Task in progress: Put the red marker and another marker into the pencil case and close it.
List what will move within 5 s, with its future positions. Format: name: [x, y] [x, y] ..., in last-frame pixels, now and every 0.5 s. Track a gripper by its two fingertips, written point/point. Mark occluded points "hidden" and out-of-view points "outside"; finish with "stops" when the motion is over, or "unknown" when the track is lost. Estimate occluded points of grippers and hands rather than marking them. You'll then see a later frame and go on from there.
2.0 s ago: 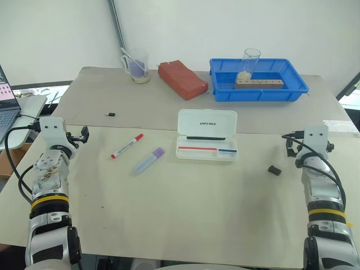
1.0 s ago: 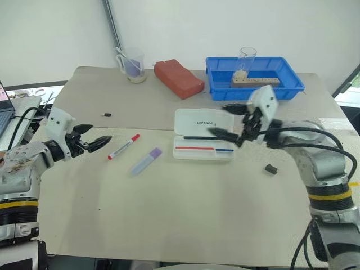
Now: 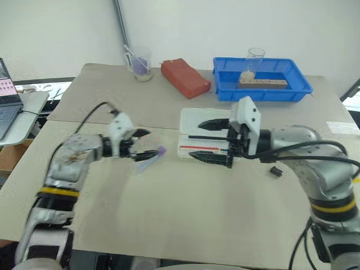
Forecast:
translucent white pencil case: [209, 134] [203, 134] [201, 138] [199, 163] stops
red marker: [129, 144] [123, 146] [124, 146] [127, 146] [126, 146] [123, 146] [128, 127] [130, 103] [177, 149] [196, 167] [195, 167]
left gripper: [159, 152]/[151, 132] [202, 170]/[202, 150] [197, 164]/[196, 159] [194, 191]/[193, 186] [189, 200]/[190, 173] [146, 135]/[132, 121] [136, 128]/[126, 120] [130, 110]/[126, 105] [172, 153]/[170, 147] [182, 170]/[180, 164] [167, 167]/[163, 161]
right gripper: [188, 154]/[197, 126] [215, 167]/[230, 144] [217, 168]/[232, 147] [217, 181]/[230, 157] [217, 177]/[228, 154] [186, 149]/[197, 121] [188, 149]/[199, 122] [199, 154]/[210, 129] [212, 171]/[223, 147] [214, 178]/[224, 153] [203, 177]/[210, 150]

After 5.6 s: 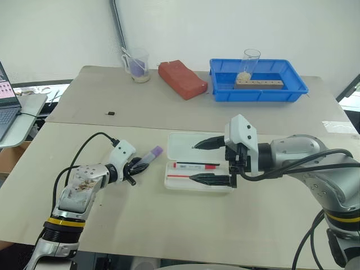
purple marker: [147, 160] [164, 137] [191, 177] [190, 180] stops
small black eraser: [273, 172] hidden hidden hidden [274, 172] [273, 172] [270, 172] [241, 174] [223, 182] [223, 186] [222, 187]
left gripper: [149, 164]/[142, 159] [163, 143]/[159, 133] [187, 183]/[187, 171] [186, 186]/[186, 172] [172, 175]/[174, 150] [186, 169]/[189, 136] [200, 178]/[206, 141] [190, 192]/[198, 158] [183, 184]/[188, 154] [185, 155]/[184, 128] [170, 123]/[169, 121]
right gripper: [189, 177]/[193, 147] [209, 181]/[216, 155] [218, 186]/[227, 160] [218, 185]/[227, 160] [239, 177]/[251, 156] [256, 175]/[265, 160] [264, 174]/[268, 167] [238, 176]/[240, 170] [219, 179]/[224, 166] [218, 173]/[226, 151] [206, 150]/[219, 126]

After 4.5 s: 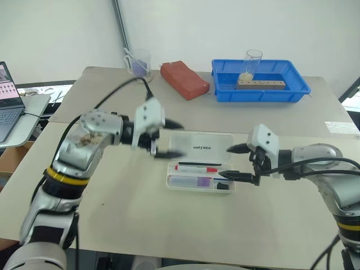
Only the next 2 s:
translucent white pencil case: [201, 163] [200, 163] [204, 168] [205, 179] [204, 179]
left gripper: [185, 155]/[184, 128] [170, 123]/[169, 121] [179, 144]/[177, 141] [181, 180]/[180, 177] [183, 182]/[182, 180]
right gripper: [218, 173]/[226, 151] [206, 150]/[219, 126] [206, 144]/[223, 119] [213, 157]/[226, 133] [215, 161]/[228, 139]

